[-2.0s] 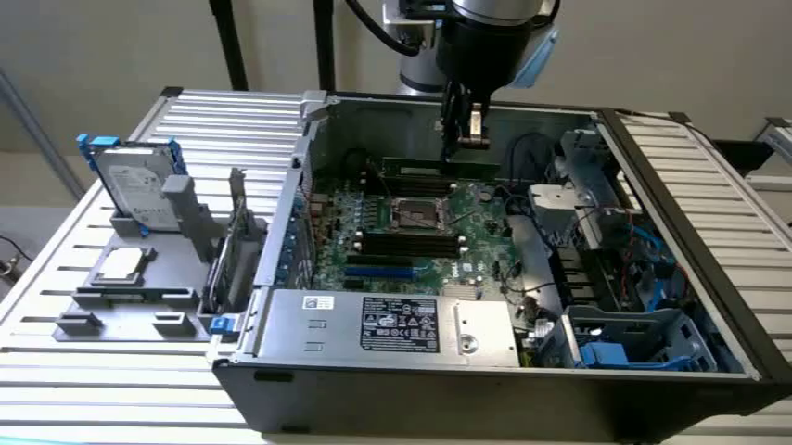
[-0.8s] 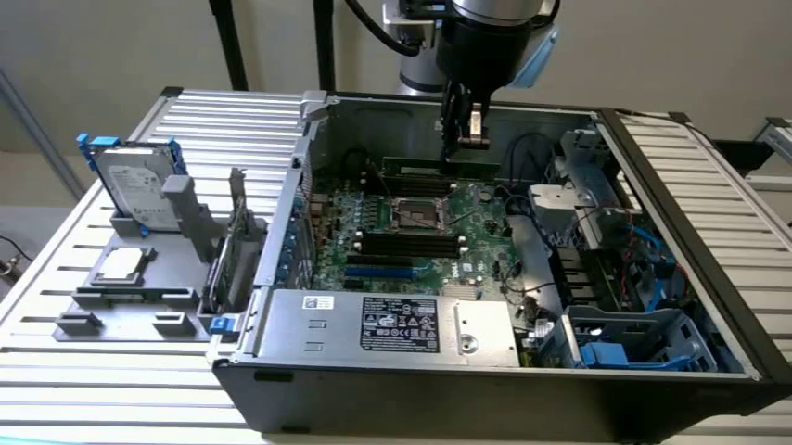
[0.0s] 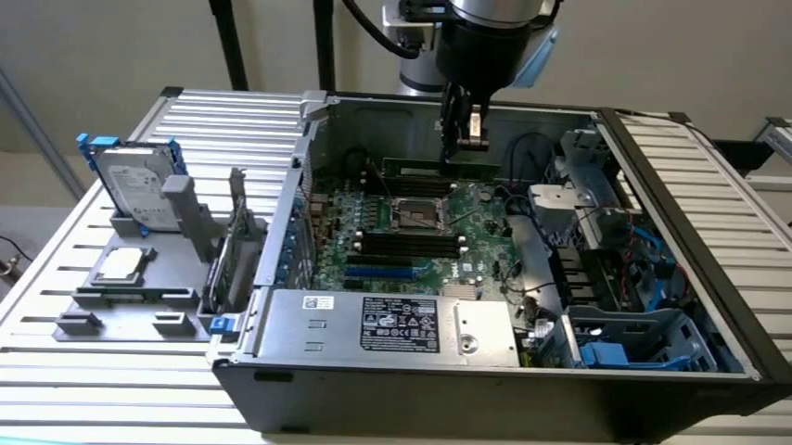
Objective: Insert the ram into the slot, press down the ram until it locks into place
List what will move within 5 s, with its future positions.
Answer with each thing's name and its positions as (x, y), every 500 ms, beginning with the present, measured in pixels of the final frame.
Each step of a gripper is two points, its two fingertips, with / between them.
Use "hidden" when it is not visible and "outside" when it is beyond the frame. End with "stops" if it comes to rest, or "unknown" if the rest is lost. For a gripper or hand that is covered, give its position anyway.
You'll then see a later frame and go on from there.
green RAM stick: (441, 172) (437, 176) (431, 182) (426, 188) (422, 193) (420, 197) (418, 203) (417, 208) (417, 213) (416, 219) (415, 224)
gripper: (447, 162)/(448, 164) (444, 167)/(445, 169) (438, 173)/(438, 174) (434, 178)/(434, 180) (429, 183)/(429, 185) (426, 189)/(426, 190) (425, 194)/(425, 196) (423, 199)/(424, 201) (422, 204)/(422, 206) (421, 209)/(421, 211) (420, 214)/(420, 215)

